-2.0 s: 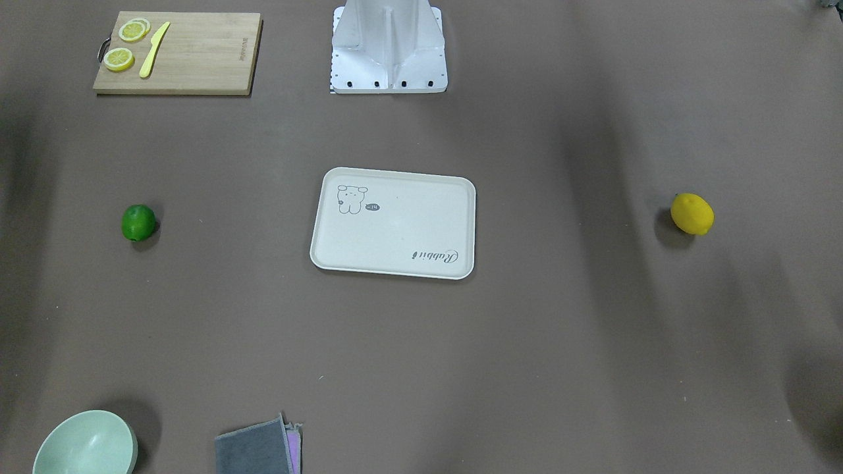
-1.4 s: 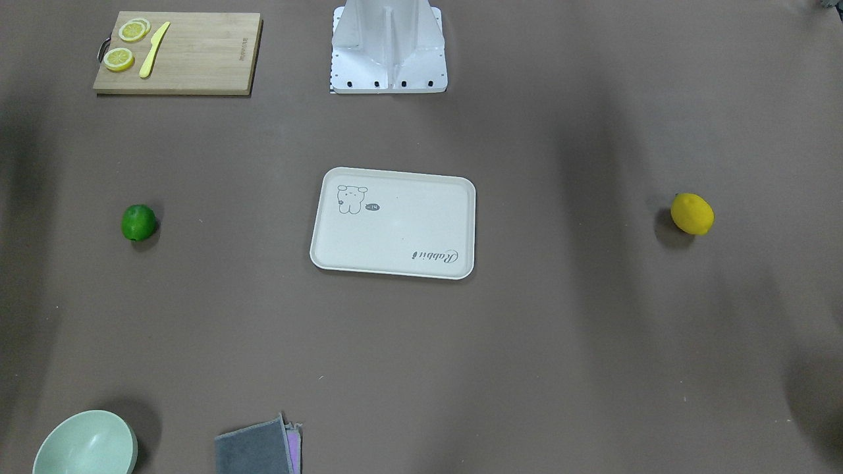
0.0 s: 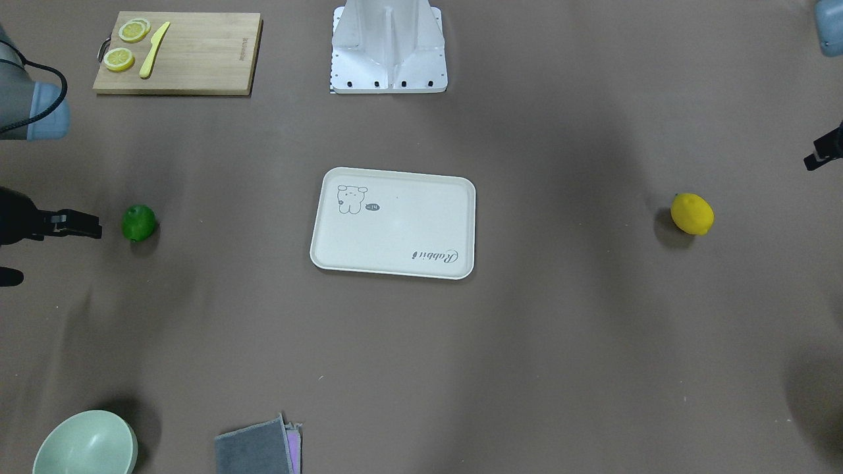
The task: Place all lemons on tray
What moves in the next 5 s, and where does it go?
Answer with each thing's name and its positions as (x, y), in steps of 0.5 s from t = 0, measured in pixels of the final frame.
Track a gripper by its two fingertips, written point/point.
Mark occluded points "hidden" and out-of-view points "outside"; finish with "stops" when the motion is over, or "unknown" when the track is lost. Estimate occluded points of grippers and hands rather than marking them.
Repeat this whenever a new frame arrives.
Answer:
green lime: (138, 222) (138, 222) (138, 222) (139, 222) (140, 222) (172, 218) (218, 212) (264, 206) (304, 210) (321, 219) (334, 228)
yellow lemon: (692, 213) (692, 213) (692, 213) (692, 213) (692, 213) (692, 213) (692, 213) (692, 213) (681, 204) (630, 205) (574, 208)
robot's left gripper: outside/(808, 166) (800, 171)/(750, 172) (765, 193)/(718, 195) (746, 206)/(702, 210) (726, 216)/(685, 221) (722, 219)/(683, 224) (714, 215)/(678, 221) (703, 213)/(675, 217) (690, 204)/(662, 207) (680, 215)/(645, 218) (618, 226)/(580, 231)
robot's right gripper: (98, 232)/(44, 235) (137, 229)/(87, 233) (150, 223)/(103, 227) (162, 218)/(119, 222) (161, 218)/(124, 221) (161, 221)/(134, 224) (213, 212)/(186, 216) (281, 200)/(254, 205) (320, 202)/(295, 209) (347, 212)/(322, 222) (358, 217)/(333, 230)

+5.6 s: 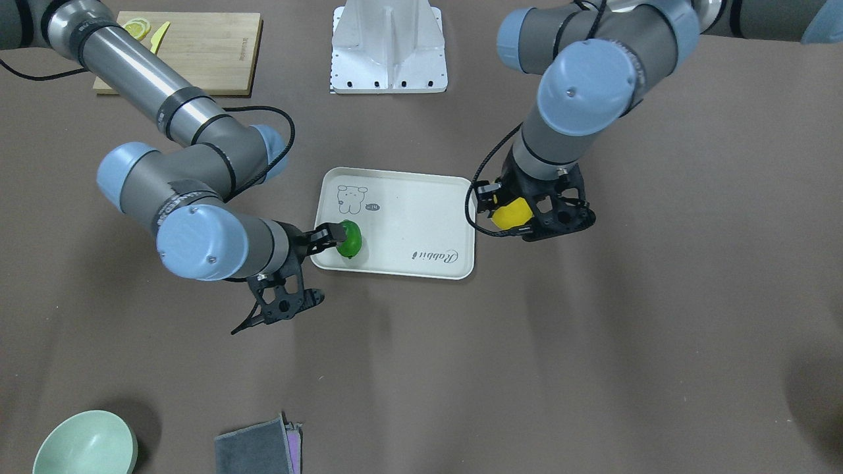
yellow lemon: (511, 211) (450, 194) (437, 202) stops
robot's left gripper: (527, 204)/(490, 212) (465, 189)/(431, 197) (452, 201)/(421, 207) (454, 204)/(420, 210) (459, 203)/(415, 211) (513, 217)/(466, 225) (653, 221)/(604, 226) (802, 205)/(751, 207) outside/(803, 190) outside/(833, 157) outside
robot's right gripper: (336, 239)/(292, 258) (227, 281)/(179, 287) (131, 256)/(80, 254) (79, 214)/(28, 220) (2, 211)/outside outside outside outside stops

